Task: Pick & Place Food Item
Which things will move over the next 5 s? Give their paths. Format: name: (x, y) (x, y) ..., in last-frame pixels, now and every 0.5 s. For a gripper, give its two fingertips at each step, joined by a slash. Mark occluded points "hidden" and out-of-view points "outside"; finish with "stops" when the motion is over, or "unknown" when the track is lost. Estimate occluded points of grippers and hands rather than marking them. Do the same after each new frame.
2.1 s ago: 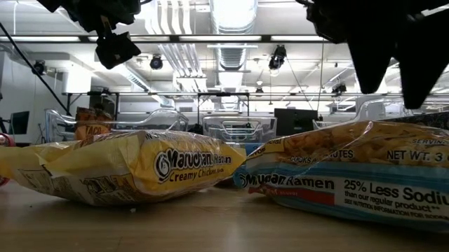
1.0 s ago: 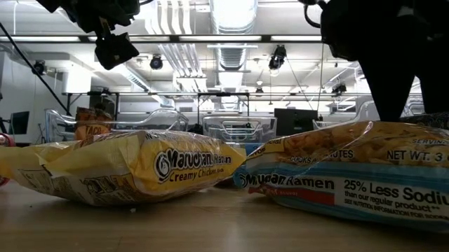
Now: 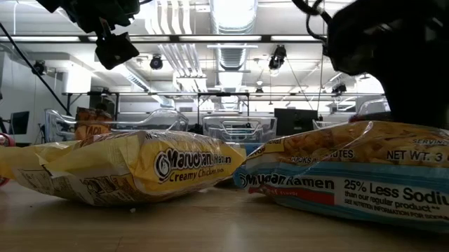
red food tin: (398, 144) (349, 76) (293, 0) hidden hidden (210, 0) hidden hidden hidden hidden (136, 76)
robot's left gripper: (136, 55)/(127, 26) (158, 23)/outside outside outside outside outside outside outside outside (178, 11)/outside (128, 81)/(128, 75)
robot's right gripper: (412, 146)/(430, 148) (332, 57)/(350, 69) outside outside outside outside outside outside outside outside outside/(243, 3)

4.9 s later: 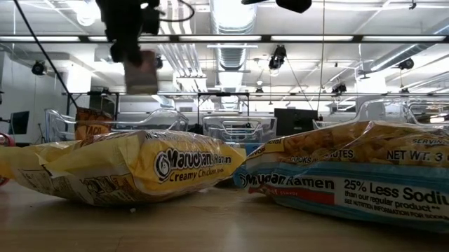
red food tin: (141, 72) (118, 94) (95, 115) (96, 120) (129, 120) (143, 123) (151, 126) (159, 129) (156, 142) stops
robot's left gripper: (136, 77)/(136, 68) (109, 102)/(109, 97) (88, 118)/(87, 114) (87, 120)/(87, 115) (128, 117)/(133, 112) (154, 126)/(163, 124) (155, 130)/(169, 127) (156, 138)/(172, 136) (154, 143)/(172, 141) (150, 144)/(177, 140) (155, 139)/(179, 133)
robot's right gripper: outside/(242, 4) outside outside outside outside outside outside outside outside outside outside

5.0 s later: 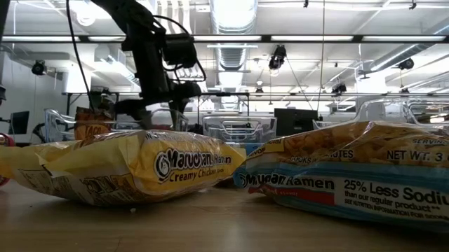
robot's left gripper: (155, 139)/(179, 133) (147, 102)/(163, 92) (140, 73)/(152, 58) (169, 25)/(174, 0) (157, 17)/outside (148, 22)/outside (148, 24)/outside (146, 28)/(144, 0) (144, 31)/(142, 4) (160, 46)/(159, 25) (179, 42)/(179, 33)
robot's right gripper: outside outside outside/(293, 12) (272, 54)/(279, 73) (259, 115)/(264, 119) (255, 146)/(260, 146) (251, 151)/(257, 150) (272, 114)/(279, 117) (294, 131)/(299, 130) (276, 89)/(285, 94) (288, 120)/(294, 123)

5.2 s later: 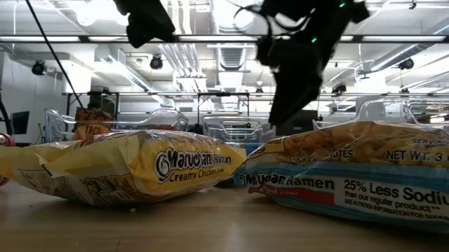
wooden spoon with teal handle: hidden hidden hidden hidden hidden hidden (266, 94) (294, 62) (334, 55) (374, 82) (384, 101)
robot's left gripper: (173, 41)/(173, 32) (154, 43)/(154, 34) (151, 41)/(151, 31) (152, 40)/(151, 31) (151, 40)/(151, 31) (152, 40)/(151, 31) (169, 12)/(168, 1) (169, 11)/(168, 1) (171, 6)/outside stops
robot's right gripper: (270, 125)/(275, 127) (248, 143)/(256, 143) (259, 156)/(266, 155) (246, 169)/(253, 167) (250, 171)/(251, 170) (247, 142)/(247, 142) (248, 90)/(249, 91) (280, 64)/(281, 66) (325, 56)/(326, 57) (368, 95)/(370, 96) (375, 111)/(378, 111)

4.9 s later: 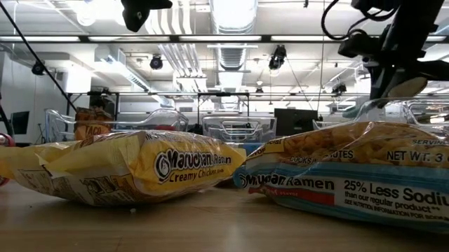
wooden spoon with teal handle: (384, 99) (384, 112) (375, 123) hidden hidden hidden hidden hidden hidden hidden hidden
clear plastic bin: (384, 137) (384, 137) (384, 137) (384, 137) (384, 137) (384, 137) (381, 137) (377, 137) stops
robot's left gripper: (172, 6)/outside (171, 7)/outside (169, 11)/outside (169, 11)/(168, 0) (168, 13)/(166, 2) (167, 15)/(165, 4) (166, 16)/(164, 6) (165, 18)/(163, 7) (165, 18)/(163, 8) (165, 18)/(163, 8) (173, 28)/(172, 17)
robot's right gripper: (375, 107)/(377, 108) (373, 119)/(375, 119) (365, 130)/(367, 130) (360, 151)/(362, 151) (355, 155)/(357, 155) (354, 156)/(356, 156) (354, 165)/(356, 165) (349, 165)/(358, 165) (337, 156)/(359, 157) (336, 102)/(352, 113) (388, 68)/(390, 82)

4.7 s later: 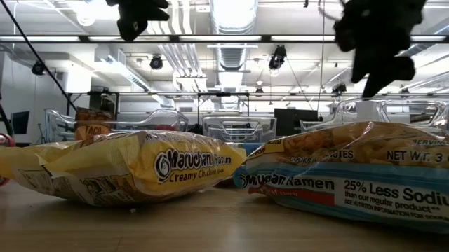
metal utensil with grey handle: hidden hidden hidden hidden hidden hidden hidden hidden (379, 48) (374, 70) (366, 106)
robot's left gripper: (168, 18)/(167, 7) (175, 30)/(175, 19) (171, 36)/(170, 26) (169, 37)/(169, 27) (170, 37)/(169, 27) (170, 37)/(169, 27) (167, 40)/(167, 31) (170, 37)/(170, 27) stops
robot's right gripper: (354, 84)/(364, 99) (400, 46)/(395, 64) outside outside outside outside outside outside (395, 60)/(396, 62) (355, 63)/(356, 64) (363, 103)/(365, 103)

